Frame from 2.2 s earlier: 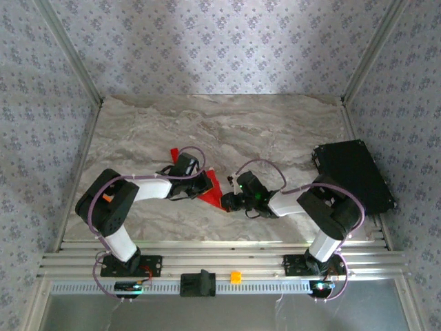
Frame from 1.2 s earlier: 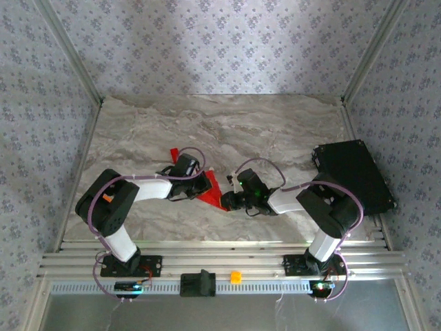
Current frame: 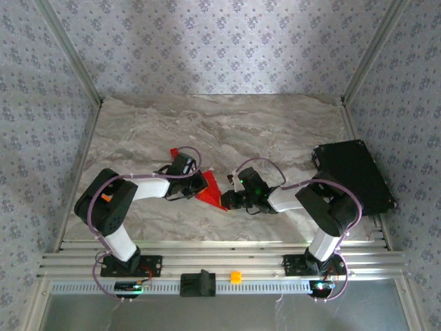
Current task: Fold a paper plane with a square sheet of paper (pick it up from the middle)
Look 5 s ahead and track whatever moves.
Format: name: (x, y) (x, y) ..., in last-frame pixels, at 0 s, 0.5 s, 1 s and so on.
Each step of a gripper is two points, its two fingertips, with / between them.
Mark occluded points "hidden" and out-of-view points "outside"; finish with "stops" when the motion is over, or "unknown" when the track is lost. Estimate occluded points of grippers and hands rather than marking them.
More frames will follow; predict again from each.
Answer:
robot's right gripper: (220, 202)/(220, 202) (220, 202)/(221, 202) (222, 203)/(223, 203) (222, 204)/(223, 204) (223, 207)/(223, 207) (221, 206)/(225, 206) (216, 192)/(216, 192) (215, 200)/(215, 200) (216, 202)/(216, 202) (219, 204)/(220, 204) (224, 209)/(224, 208)

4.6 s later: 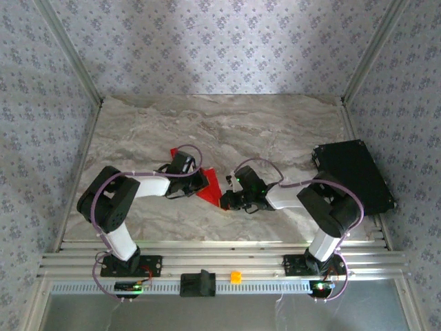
red folded paper: (208, 188) (208, 188) (209, 188) (209, 188) (209, 188) (210, 190) (211, 191) (212, 192) (213, 194) stops
robot's left gripper: (206, 184)/(206, 184) (207, 185)/(207, 185) (207, 185)/(207, 185) (207, 185)/(208, 184) (208, 184)/(208, 184) (204, 183)/(205, 182) (215, 192)/(216, 192) (215, 194)/(216, 194) (205, 184)/(206, 183) (216, 182)/(217, 181) (217, 193)/(217, 193)
robot's right gripper: (220, 205)/(221, 205) (224, 209)/(225, 209) (229, 212)/(229, 212) (214, 194)/(214, 194) (217, 199)/(218, 199) (217, 199)/(218, 199) (220, 203)/(220, 203) (220, 203)/(220, 203) (220, 203)/(220, 203) (224, 207)/(224, 207) (225, 208)/(225, 208)

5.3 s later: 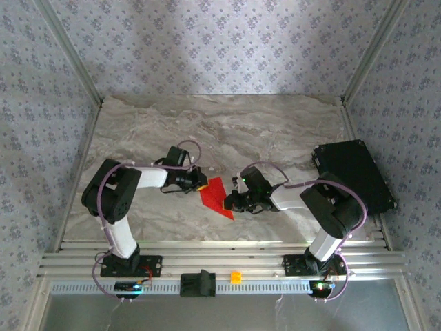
robot's left gripper: (207, 184)/(207, 184) (197, 176)/(198, 175) (217, 187)/(218, 187) (215, 191)/(216, 191) stops
robot's right gripper: (225, 208)/(225, 208) (224, 208)/(225, 208) (225, 207)/(225, 207) (226, 205)/(226, 205) (218, 203)/(218, 203) (228, 205)/(228, 205) (226, 203)/(226, 203) (229, 210)/(229, 210) (237, 217)/(237, 217) stops

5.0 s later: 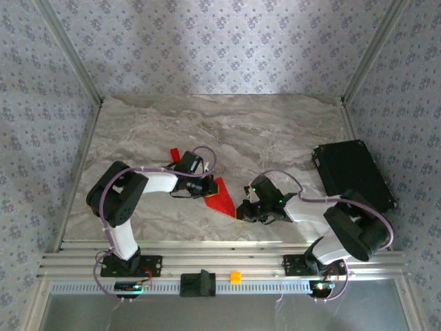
robot's left gripper: (217, 192)/(217, 192) (217, 192)/(217, 192) (218, 189)/(219, 188) (222, 202)/(222, 202) (211, 191)/(212, 190) (222, 196)/(223, 196) (209, 183)/(209, 183) (201, 177)/(201, 176) (214, 182)/(214, 181) (216, 186)/(216, 186) (216, 191)/(216, 190)
robot's right gripper: (236, 216)/(237, 216) (226, 199)/(226, 199) (228, 207)/(228, 207) (227, 206)/(227, 207) (227, 207)/(227, 207) (227, 207)/(227, 207) (226, 207)/(226, 207) (226, 207)/(226, 207) (225, 207)/(226, 207) (231, 209)/(237, 211) (236, 217)/(244, 221)

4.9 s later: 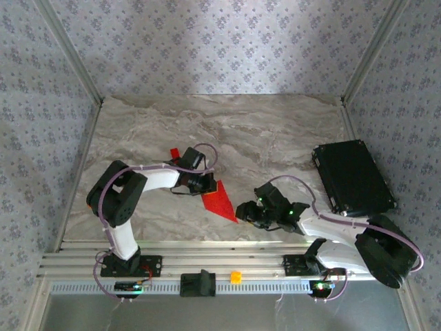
red folded paper: (217, 200) (218, 201) (218, 201) (220, 201) (221, 202) (222, 203) (223, 204) (224, 205) (231, 184) (247, 176) (244, 181)
robot's left gripper: (215, 190)/(216, 190) (216, 191)/(216, 190) (217, 191)/(217, 191) (219, 192)/(219, 192) (219, 192)/(219, 192) (222, 195)/(223, 195) (222, 195)/(223, 195) (222, 195)/(223, 195) (210, 174)/(215, 172) (181, 178)/(188, 174) (174, 182)/(181, 176)
robot's right gripper: (236, 215)/(244, 219) (237, 220)/(243, 224) (237, 219)/(243, 223) (238, 222)/(243, 226) (240, 224)/(246, 227) (240, 224)/(245, 227) (237, 217)/(242, 220) (238, 216)/(239, 216) (244, 202)/(244, 202) (257, 190)/(257, 190) (236, 207)/(239, 205)

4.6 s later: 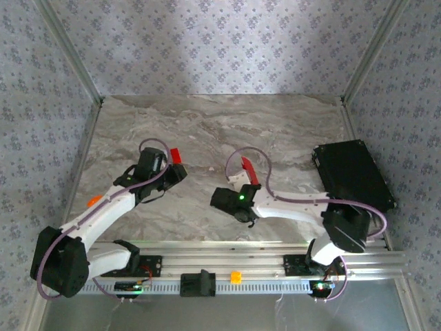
red folded paper: (251, 175) (243, 182) (235, 189) (232, 194) (232, 197) (232, 198) (232, 199) (232, 199) (232, 199) (233, 196) (235, 192)
robot's left gripper: (177, 177)/(184, 173) (174, 182)/(180, 177) (176, 183)/(182, 179) (180, 183)/(185, 180) (196, 187)/(198, 185) (219, 186)/(221, 186) (223, 191)/(223, 191) (223, 191)/(223, 191) (223, 191)/(223, 191) (222, 191)/(223, 191) (220, 183)/(223, 182)
robot's right gripper: (256, 192)/(257, 192) (229, 210)/(234, 207) (236, 198)/(238, 198) (231, 202)/(231, 202) (229, 195)/(231, 196) (250, 193)/(255, 197) (242, 197)/(248, 202) (238, 196)/(244, 201) (238, 188)/(242, 192) (237, 190)/(238, 191) (240, 189)/(240, 189)

